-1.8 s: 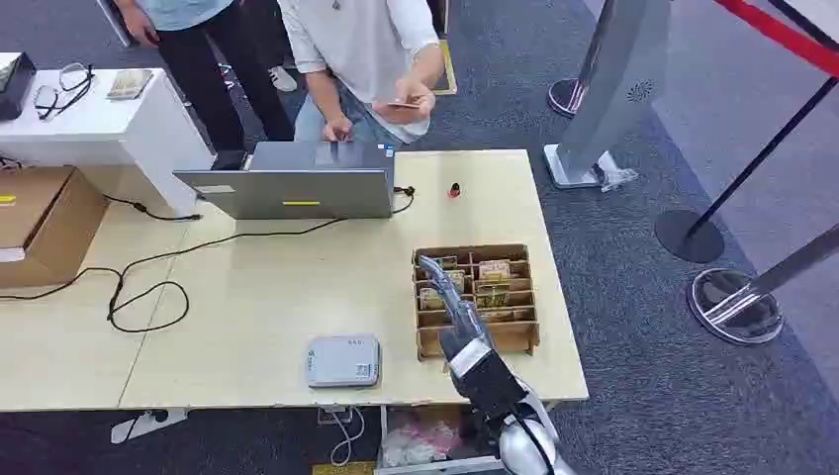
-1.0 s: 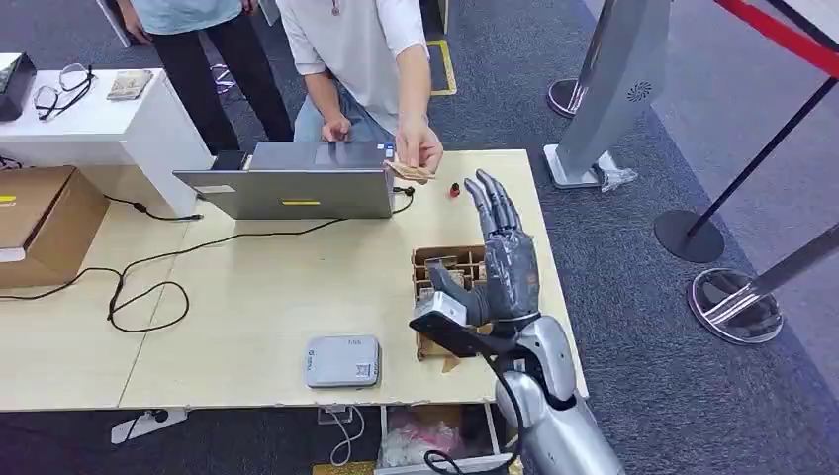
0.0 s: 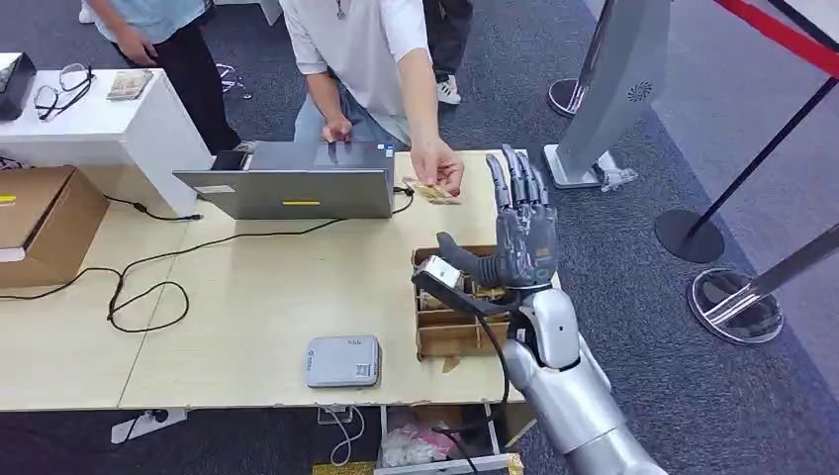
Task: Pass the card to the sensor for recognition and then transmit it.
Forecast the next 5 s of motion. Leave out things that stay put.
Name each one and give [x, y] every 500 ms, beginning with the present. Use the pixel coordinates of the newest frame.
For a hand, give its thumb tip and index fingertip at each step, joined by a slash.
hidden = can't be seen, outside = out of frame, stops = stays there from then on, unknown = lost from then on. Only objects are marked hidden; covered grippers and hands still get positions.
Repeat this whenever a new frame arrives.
yellow printed card: [433, 192] [450, 217] [455, 211] [461, 206] [464, 206] [440, 230] [390, 283] [368, 299] [357, 320] [357, 332] [357, 331]
robot hand: [443, 236]/[490, 157] [461, 234]/[486, 156] [472, 222]/[483, 180] [481, 213]/[480, 199] [479, 213]/[481, 199] [459, 234]/[463, 217] [416, 277]/[420, 255] [392, 295]/[397, 274] [379, 315]/[384, 297] [376, 327]/[381, 311] [374, 326]/[380, 310]
seated person's left hand (image left): [349, 131]/[332, 144] [347, 131]/[329, 144] [347, 132]/[329, 144] [346, 132]/[329, 144] [347, 130]/[332, 142] [350, 126]/[343, 138] [361, 124]/[360, 135] [373, 131]/[376, 140] stops
seated person's right hand (image right): [430, 182]/[447, 190] [446, 206]/[463, 210] [453, 204]/[469, 208] [462, 198]/[477, 204] [465, 176]/[477, 186] [452, 165]/[465, 173] [448, 177]/[460, 180] stops

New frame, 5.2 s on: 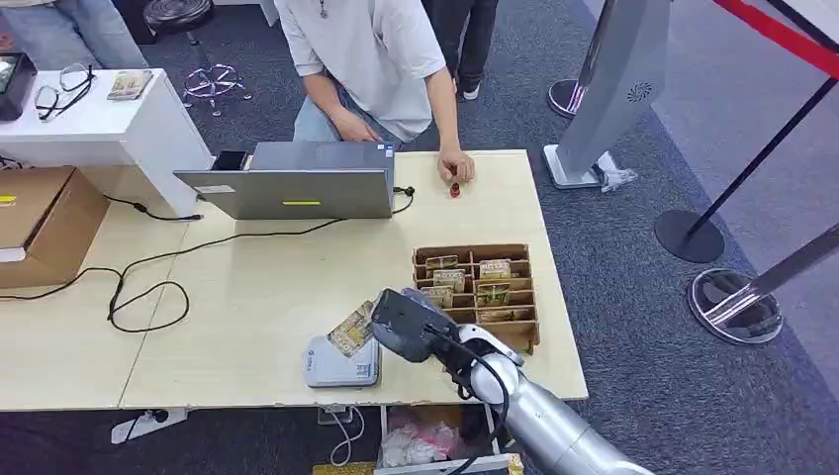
yellow printed card: [354, 328] [333, 337] [313, 346] [292, 354] [309, 349] [326, 349] [336, 353] [339, 349] [343, 345] stops
robot hand: [372, 324]/[379, 307] [353, 331]/[359, 314] [333, 338]/[340, 322] [313, 345]/[320, 329] [325, 346]/[332, 329] [341, 346]/[347, 321] [350, 348]/[354, 324] stops
seated person's right hand (image right): [448, 176]/[460, 180] [443, 174]/[454, 179] [437, 172]/[448, 179] [431, 171]/[442, 178] [427, 172]/[439, 180] stops
beige-shirted person's hand: outside outside outside [211, 100]/[210, 110] [224, 97]/[220, 108] [224, 104]/[219, 117] [201, 106]/[197, 118] [223, 126]/[215, 137] [246, 147]/[234, 157] [264, 162]/[250, 171] [265, 161]/[253, 169]

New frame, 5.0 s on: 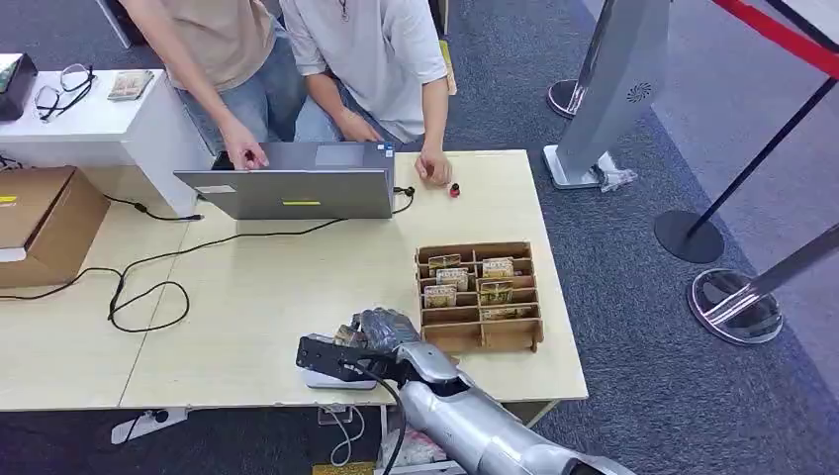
yellow printed card: [341, 341] [333, 328] [342, 251] [408, 136] [410, 133] [416, 116] [422, 99] [430, 99] [441, 125] [452, 150] [461, 165]
robot hand: [347, 344]/[355, 324] [341, 329]/[346, 308] [357, 255]/[363, 232] [427, 142]/[431, 123] [419, 139]/[419, 119] [418, 156]/[427, 113] [415, 172]/[434, 106] [421, 192]/[447, 111] [438, 216]/[468, 134] [454, 240]/[490, 157] [466, 265]/[501, 182]
seated person's right hand (image right): [423, 176]/[435, 181] [423, 176]/[435, 181] [426, 159]/[438, 168] [404, 144]/[383, 152] [393, 148]/[367, 146] [405, 126]/[391, 123] [416, 103]/[415, 100] [428, 99]/[434, 98] [438, 123]/[445, 128] [449, 148]/[455, 157] [457, 162]/[464, 173]
beige-shirted person's hand: [265, 161]/[253, 169] [261, 163]/[249, 171] [265, 164]/[250, 171] [244, 122]/[248, 130] outside outside outside [216, 106]/[222, 131] outside outside outside

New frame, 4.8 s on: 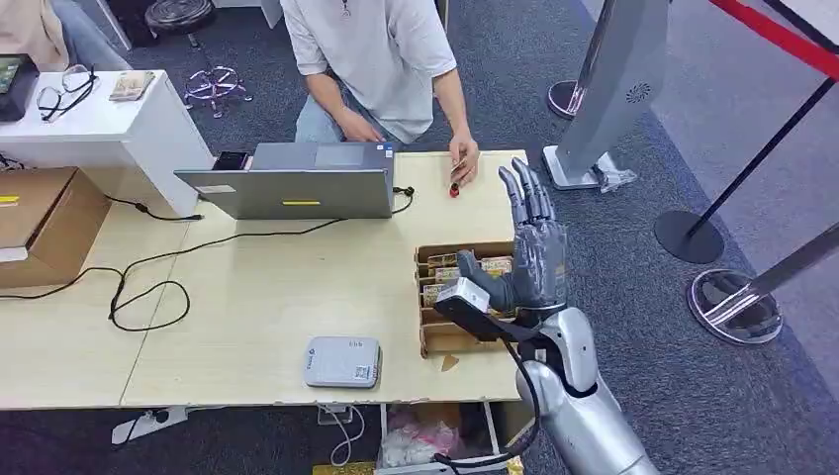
yellow printed card: [459, 165] [463, 164] [467, 162] [466, 163] [468, 166] [475, 164] [478, 161] [478, 161] [480, 157] [478, 158] [472, 162]
robot hand: [464, 255]/[503, 171] [470, 281]/[498, 200] [476, 307]/[493, 229] [480, 321]/[483, 244] [484, 328]/[477, 251] [490, 323]/[484, 250] [494, 319]/[489, 253] [492, 316]/[486, 266] [492, 314]/[484, 278] [493, 312]/[486, 279] [498, 306]/[489, 279]
seated person's left hand (image left): [376, 133]/[381, 142] [376, 133]/[382, 141] [376, 133]/[383, 141] [376, 133]/[383, 140] [376, 133]/[383, 140] [376, 133]/[383, 140] [376, 133]/[383, 140] [376, 133]/[383, 140] [376, 133]/[383, 140] [306, 114]/[309, 123] [236, 139]/[215, 147]
seated person's right hand (image right): [455, 163]/[461, 175] [460, 162]/[467, 170] [464, 160]/[473, 165] [466, 161]/[473, 167] [467, 161]/[477, 167] [470, 159]/[486, 163] [472, 157]/[491, 160] [474, 156]/[489, 159] [473, 157]/[487, 159] [469, 159]/[481, 163] [468, 160]/[477, 166]

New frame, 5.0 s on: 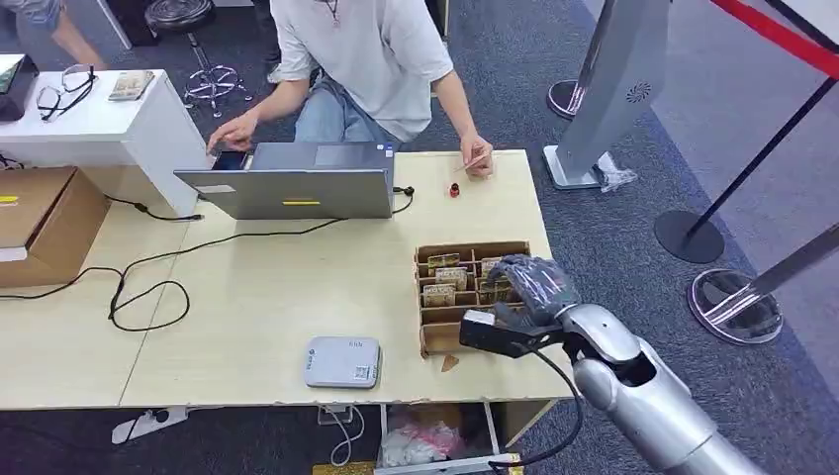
yellow printed card: [472, 163] [472, 164] [476, 164] [479, 162] [481, 159] [486, 157] [488, 157] [469, 149] hidden hidden hidden
dark olive printed card: [496, 294] [496, 294] [496, 293] [496, 291] [496, 287] [500, 279] [511, 229] [492, 143] [415, 130] [386, 144] [399, 132]
robot hand: [498, 306]/[489, 279] [498, 304]/[488, 273] [497, 301]/[489, 272] [494, 294]/[487, 270] [490, 287]/[484, 268] [494, 281]/[491, 264] [505, 228]/[506, 211] [485, 142]/[489, 126] [411, 133]/[410, 115] [385, 151]/[379, 130] [395, 163]/[403, 124]
seated person's left hand (image left): [232, 142]/[208, 150] [228, 146]/[208, 156] [229, 147]/[208, 159] [231, 149]/[209, 161] [231, 148]/[209, 160] [226, 142]/[207, 155] [234, 145]/[220, 162] [237, 141]/[220, 147] [273, 130]/[256, 121] [292, 126]/[276, 114] [281, 127]/[264, 117]
seated person's right hand (image right): [468, 160]/[477, 167] [468, 160]/[478, 167] [472, 160]/[483, 166] [473, 158]/[488, 162] [473, 156]/[492, 159] [472, 156]/[500, 157] [473, 156]/[500, 157] [447, 142]/[470, 154] [421, 133]/[418, 151] [403, 133]/[387, 148] [398, 124]/[382, 136]

